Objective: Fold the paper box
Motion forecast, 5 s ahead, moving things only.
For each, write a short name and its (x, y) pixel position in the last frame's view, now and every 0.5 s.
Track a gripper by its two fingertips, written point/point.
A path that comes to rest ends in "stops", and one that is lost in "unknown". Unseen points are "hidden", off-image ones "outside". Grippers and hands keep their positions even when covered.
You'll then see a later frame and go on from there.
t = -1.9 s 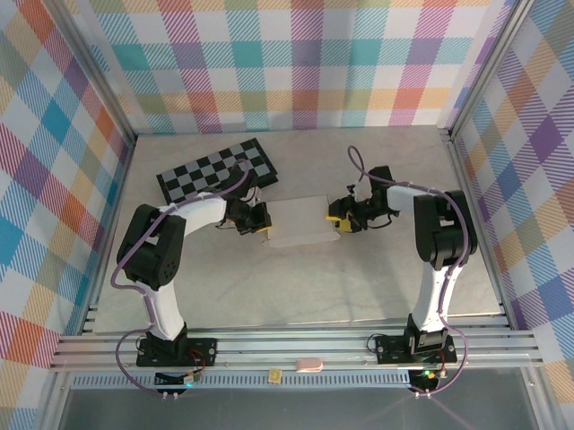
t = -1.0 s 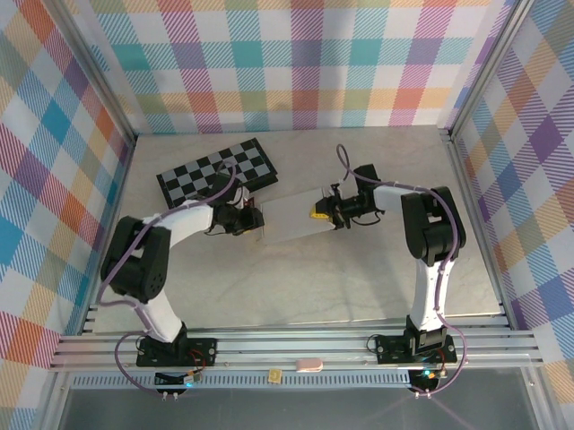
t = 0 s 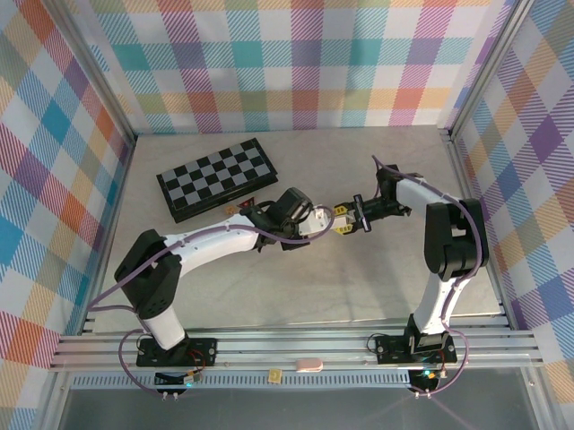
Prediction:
white paper box: (308, 228) (308, 229) (304, 236) (301, 242) (300, 242) (300, 242) (301, 241) (301, 239) (300, 238) stops
robot's left gripper: (299, 220)/(304, 237) (302, 226)/(304, 235) (296, 231)/(298, 240) (290, 240)/(292, 250) (289, 240)/(291, 249) (290, 239)/(292, 248) (291, 238)/(292, 248) (291, 237)/(293, 246) (290, 236)/(293, 245) stops
robot's right gripper: (329, 219)/(333, 229) (329, 217)/(335, 233) (353, 193)/(363, 208) (343, 216)/(351, 215) (339, 231)/(349, 228) (339, 229)/(346, 226) (340, 227)/(342, 226) (339, 225)/(339, 225) (335, 221)/(335, 221) stops

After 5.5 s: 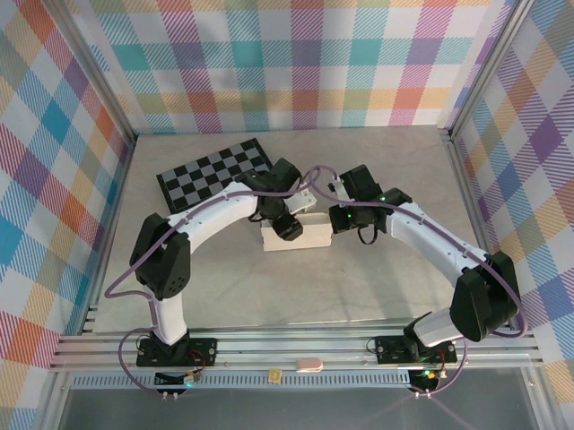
robot's left gripper: (286, 219)/(294, 232) (285, 204)/(301, 217) (261, 191)/(276, 198) (241, 216)/(254, 220) (247, 216)/(258, 219) (255, 217)/(257, 218) (258, 217)/(258, 217) (260, 221)/(260, 221) (263, 221)/(263, 221) stops

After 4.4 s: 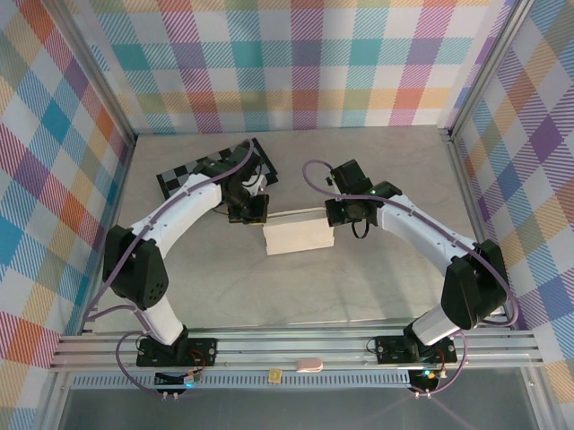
white paper box: (299, 233) (301, 234) (303, 235) (305, 236) (305, 237) (306, 237) (307, 238) (307, 241) stops
robot's left gripper: (264, 223)/(264, 223) (264, 224)/(264, 224) (264, 223)/(264, 223) (268, 224)/(268, 224) (269, 224)/(269, 224) (270, 225)/(270, 225) (270, 225)/(270, 225) (270, 229)/(270, 230) (263, 238)/(273, 237) (260, 243)/(270, 226) (270, 246)/(274, 231)
robot's right gripper: (334, 214)/(334, 214) (334, 214)/(334, 214) (335, 219)/(341, 218) (327, 211)/(345, 216) (339, 211)/(348, 237) (341, 210)/(343, 232) (340, 216)/(341, 232) (341, 223)/(342, 231) (342, 228)/(342, 233) stops

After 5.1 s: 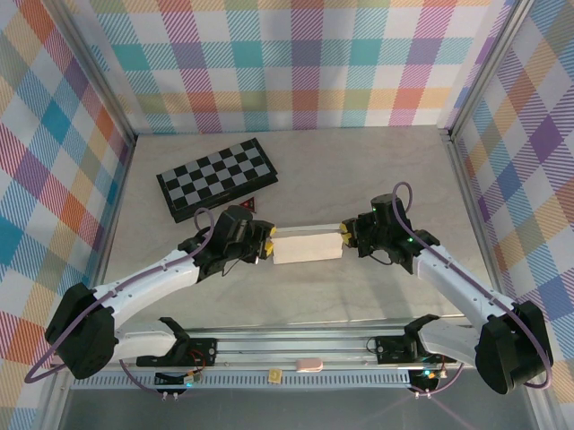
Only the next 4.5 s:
white paper box: (307, 244) (308, 244) (309, 244) (309, 239) (306, 235) (311, 225) (315, 219) stops
robot's left gripper: (272, 243)/(274, 232) (273, 240)/(274, 238) (277, 241)/(277, 241) (278, 241)/(278, 241) (279, 242)/(280, 240) (262, 247)/(269, 230) (226, 235)/(245, 208) (172, 224)/(207, 216) (185, 223)/(215, 220) (181, 216)/(211, 213)
robot's right gripper: (342, 229)/(342, 233) (342, 231)/(343, 234) (342, 234)/(349, 253) (318, 220)/(325, 244) (316, 224)/(320, 238) (326, 221)/(330, 236) (358, 207)/(375, 235) (390, 218)/(424, 226) (377, 216)/(407, 216) (379, 205)/(408, 205)

